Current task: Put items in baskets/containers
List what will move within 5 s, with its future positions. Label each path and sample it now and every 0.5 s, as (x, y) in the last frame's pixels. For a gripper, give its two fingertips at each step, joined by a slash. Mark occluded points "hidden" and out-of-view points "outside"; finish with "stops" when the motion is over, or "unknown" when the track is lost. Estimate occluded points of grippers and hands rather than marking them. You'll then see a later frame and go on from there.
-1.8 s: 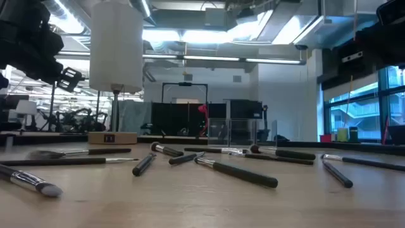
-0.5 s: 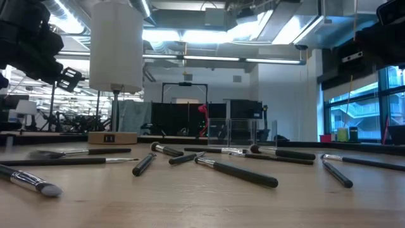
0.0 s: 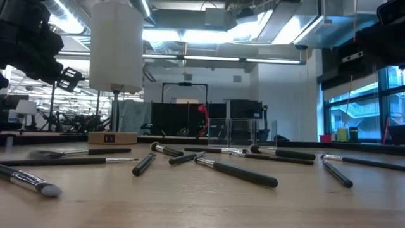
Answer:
robot's left gripper: (57, 77)/(58, 77) (57, 77)/(58, 77) (56, 76)/(57, 76) (67, 78)/(68, 78) (78, 77)/(78, 77) (108, 66)/(108, 66) (119, 60)/(119, 60) (125, 78)/(125, 78) (128, 88)/(129, 87) stops
robot's right gripper: (364, 32)/(360, 35) (364, 31)/(360, 33) (362, 5)/(358, 8) (312, 48)/(312, 51) (298, 67)/(298, 69) (272, 92)/(273, 93) (257, 113)/(260, 114) (253, 134)/(260, 134) (260, 150)/(268, 148) (266, 158)/(270, 157) (254, 133)/(257, 134)

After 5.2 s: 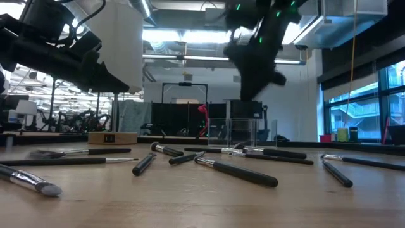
thick round-head makeup brush: (270, 152) (271, 152) (271, 152) (272, 152) (271, 148) (256, 132) (252, 122) (248, 111) (243, 110) (235, 123) (234, 125)
robot's left gripper: (128, 91)/(129, 90) (127, 91)/(129, 90) (129, 85)/(131, 84) (129, 85)/(130, 85) (129, 85)/(130, 85) (129, 85)/(130, 85) (128, 88)/(129, 87) (124, 99)/(125, 98) (124, 96)/(126, 96) stops
robot's right gripper: (241, 100)/(243, 101) (243, 110)/(248, 113) (252, 141)/(260, 144) (253, 158)/(260, 159) (258, 160)/(260, 160) (233, 123)/(235, 124) (223, 67)/(225, 68) (236, 88)/(238, 89) (239, 96)/(246, 98) (225, 81)/(231, 86) (180, 101)/(186, 103)

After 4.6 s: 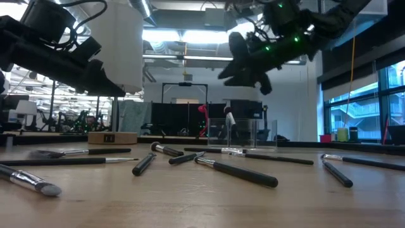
thick round-head makeup brush: (167, 149) (167, 149) (169, 150) (177, 150) (187, 136) (200, 87) (226, 95) (241, 110) (241, 126) stops
robot's left gripper: (124, 95)/(125, 95) (121, 100)/(122, 100) (117, 107)/(118, 107) (121, 98)/(122, 98) (126, 85)/(127, 85) (127, 83)/(129, 83) (129, 78)/(130, 77) (128, 77)/(130, 77) (129, 76)/(130, 76) (127, 77)/(129, 77) (124, 76)/(126, 76)
robot's right gripper: (216, 77)/(222, 83) (173, 112)/(181, 114) (156, 147)/(170, 149) (168, 156)/(171, 156) (161, 129)/(165, 130) (195, 78)/(198, 79) (223, 80)/(225, 80) (234, 96)/(237, 97) (232, 99)/(238, 101) (185, 79)/(189, 82) (132, 112)/(134, 112)

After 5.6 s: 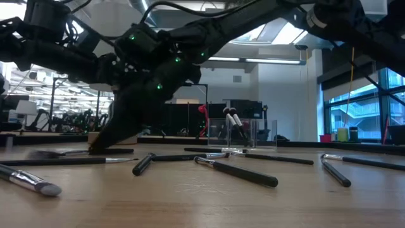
long fluffy powder brush: (82, 153) (103, 153) (121, 150) (135, 147) (151, 136) (192, 93) (229, 90) (230, 109) (219, 125) (212, 140) (208, 142)
robot's left gripper: (120, 80)/(122, 79) (121, 78)/(123, 78) (120, 82)/(122, 82) (116, 94)/(118, 94) (110, 106)/(112, 107) (112, 106)/(114, 106) (116, 100)/(118, 100) (118, 95)/(120, 95) (118, 95)/(120, 95) (118, 95)/(120, 95) (129, 98)/(130, 97)
robot's right gripper: (91, 148)/(91, 147) (116, 160)/(116, 160) (125, 154)/(125, 154) (136, 145)/(136, 145) (148, 130)/(149, 130) (195, 89)/(196, 90) (230, 92)/(232, 93) (237, 102)/(239, 102) (238, 104)/(244, 104) (237, 109)/(240, 109) (220, 92)/(223, 94)

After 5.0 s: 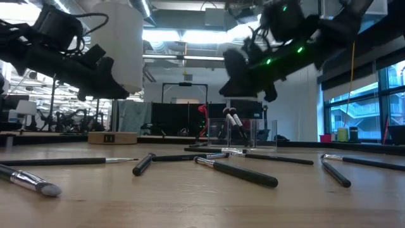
long fluffy powder brush: (208, 142) (208, 142) (208, 142) (208, 142) (208, 142) (205, 143) (198, 140) (190, 133) (182, 127) (208, 69) (237, 48)
robot's left gripper: (129, 98)/(130, 97) (161, 108)/(163, 107) (192, 120)/(195, 120) (191, 141)/(196, 141) (190, 143)/(196, 144) (191, 144)/(197, 144) (190, 150)/(195, 151) (179, 151)/(180, 151) (181, 125)/(182, 126) (202, 72)/(204, 72) (232, 47)/(233, 45)
robot's right gripper: (220, 92)/(223, 94) (257, 56)/(259, 59) (284, 58)/(286, 61) (290, 60)/(292, 63) (290, 60)/(292, 63) (290, 61)/(292, 63) (290, 61)/(292, 63) (291, 62)/(293, 65) (294, 65)/(296, 67) (271, 49)/(273, 53) (275, 36)/(275, 48)

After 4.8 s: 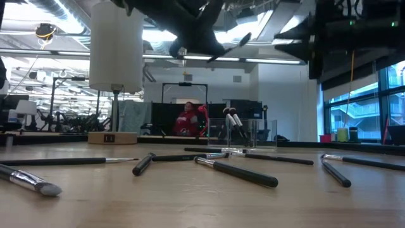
long fluffy powder brush: (229, 49) (248, 47) (258, 44) (261, 42) (262, 42) (258, 54) (247, 65) (240, 95) (232, 122) stops
robot's left gripper: (223, 54)/(225, 53) (248, 52)/(250, 51) (253, 52)/(255, 50) (255, 51)/(257, 49) (258, 49)/(259, 48) (250, 66)/(257, 60) (203, 91)/(209, 91) (191, 90)/(195, 90) (189, 95)/(193, 96) (197, 108)/(199, 111) (222, 130)/(222, 133)
robot's right gripper: (274, 38)/(275, 48) (270, 35)/(270, 48) (265, 38)/(266, 50) (265, 34)/(265, 41) (265, 34)/(265, 37) (260, 44)/(260, 46) (247, 56)/(248, 57) (236, 92)/(237, 93) (236, 98)/(241, 100) (254, 58)/(257, 64) (267, 38)/(268, 46)

